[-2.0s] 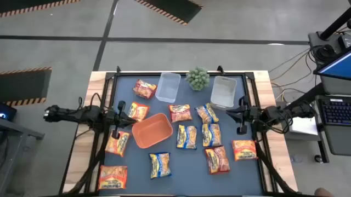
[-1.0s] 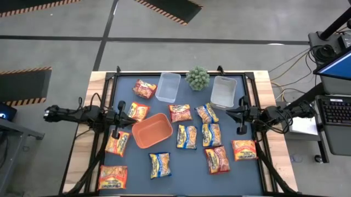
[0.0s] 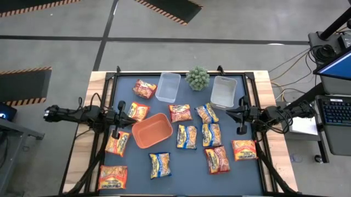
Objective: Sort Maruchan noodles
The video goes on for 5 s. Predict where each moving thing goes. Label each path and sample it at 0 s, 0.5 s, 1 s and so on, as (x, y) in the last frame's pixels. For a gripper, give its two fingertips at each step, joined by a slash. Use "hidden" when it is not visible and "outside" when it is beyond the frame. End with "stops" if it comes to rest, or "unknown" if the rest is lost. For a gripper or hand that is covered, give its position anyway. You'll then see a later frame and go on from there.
robot's left gripper: (137, 122)/(137, 122) (137, 122)/(137, 122) (137, 122)/(137, 122) (137, 122)/(137, 122) (137, 122)/(137, 122) (137, 122)/(137, 122) (136, 121)/(136, 121) (122, 111)/(122, 111) (113, 107)/(113, 107) (114, 106)/(114, 106) (135, 114)/(135, 114)
robot's right gripper: (223, 114)/(223, 113) (223, 114)/(223, 113) (223, 114)/(223, 113) (223, 114)/(223, 113) (223, 114)/(223, 113) (223, 114)/(223, 113) (223, 114)/(223, 114) (225, 107)/(225, 106) (229, 103)/(229, 102) (226, 94)/(226, 93) (216, 96)/(216, 95)

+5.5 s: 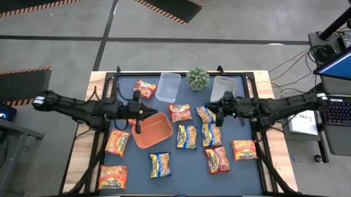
robot's left gripper: (158, 111)/(158, 111) (159, 105)/(159, 105) (157, 100)/(157, 100) stops
robot's right gripper: (203, 106)/(204, 106) (193, 105)/(194, 105) (192, 102)/(193, 102) (193, 113)/(193, 113) (188, 110)/(188, 110) (201, 112)/(202, 112) (201, 115)/(201, 114) (202, 116)/(203, 115) (199, 120)/(206, 116) (199, 121)/(205, 117) (201, 119)/(203, 117)

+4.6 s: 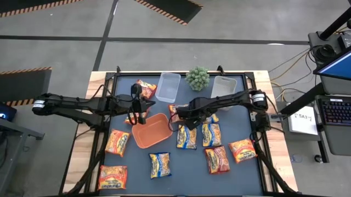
blue Maruchan noodle packet: (207, 114) (202, 115) (197, 117) (197, 117) (196, 117) stops
robot's left gripper: (155, 102)/(155, 102) (155, 102)/(155, 102) (155, 102)/(155, 102) (157, 102)/(157, 102) (164, 104)/(164, 104) (183, 112)/(183, 112) (193, 119)/(193, 119) (189, 117)/(189, 117) stops
robot's right gripper: (199, 121)/(205, 117) (202, 118)/(203, 117) (192, 120)/(192, 120) (191, 119)/(194, 116) (204, 120)/(208, 117) (211, 122)/(215, 121) (211, 123)/(215, 122) (206, 121)/(210, 119) (201, 118)/(208, 117) (196, 117)/(202, 116) (194, 117)/(197, 116)

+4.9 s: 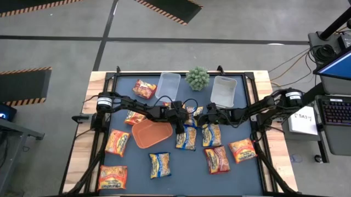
blue Maruchan noodle packet: (194, 117) (194, 117) (194, 112) (184, 110) (176, 108) (168, 112) (163, 116) (160, 121) (161, 124) stops
robot's left gripper: (187, 118)/(187, 118) (186, 117)/(186, 117) (182, 109)/(182, 109) (169, 112)/(169, 112) (156, 121)/(156, 121) (152, 127)/(152, 127) (153, 127)/(153, 127) (154, 127)/(154, 127) (154, 130)/(154, 130) (157, 134)/(157, 134) (158, 132)/(158, 132)
robot's right gripper: (193, 117)/(198, 116) (195, 116)/(196, 116) (195, 112)/(196, 112) (190, 109)/(190, 109) (173, 113)/(174, 113) (164, 119)/(165, 118) (164, 120)/(165, 119) (160, 125)/(163, 122) (162, 124)/(166, 119) (169, 125)/(169, 125) (174, 130)/(174, 130)

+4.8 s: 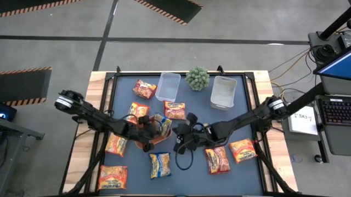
robot's left gripper: (158, 133)/(158, 133) (159, 133)/(159, 133) (163, 130)/(163, 130) (166, 130)/(166, 130) (166, 118)/(166, 118) (157, 96)/(157, 96) (139, 90)/(140, 91) (134, 84)/(140, 87) (132, 84)/(137, 86) (134, 87)/(139, 89) (136, 89)/(139, 90)
robot's right gripper: (173, 129)/(173, 129) (176, 131)/(176, 131) (185, 132)/(185, 132) (194, 132)/(194, 132) (197, 121)/(197, 121) (195, 95)/(195, 95) (196, 88)/(196, 88) stops

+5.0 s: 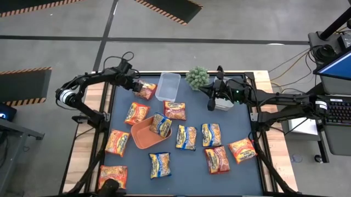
dark red Maruchan noodle packet: (145, 90) (145, 90) (145, 91) (145, 91) (146, 91) (147, 90) (147, 90) (151, 85) (156, 79) (161, 73) (166, 73)
robot's left gripper: (136, 89)/(139, 90) (137, 89)/(137, 89) (137, 88)/(139, 88) (136, 85)/(144, 86) (140, 87)/(147, 88) (141, 87)/(147, 88) (143, 87)/(144, 87) (142, 79)/(142, 79) (148, 71)/(148, 71) (157, 70)/(157, 70) (165, 70)/(165, 70)

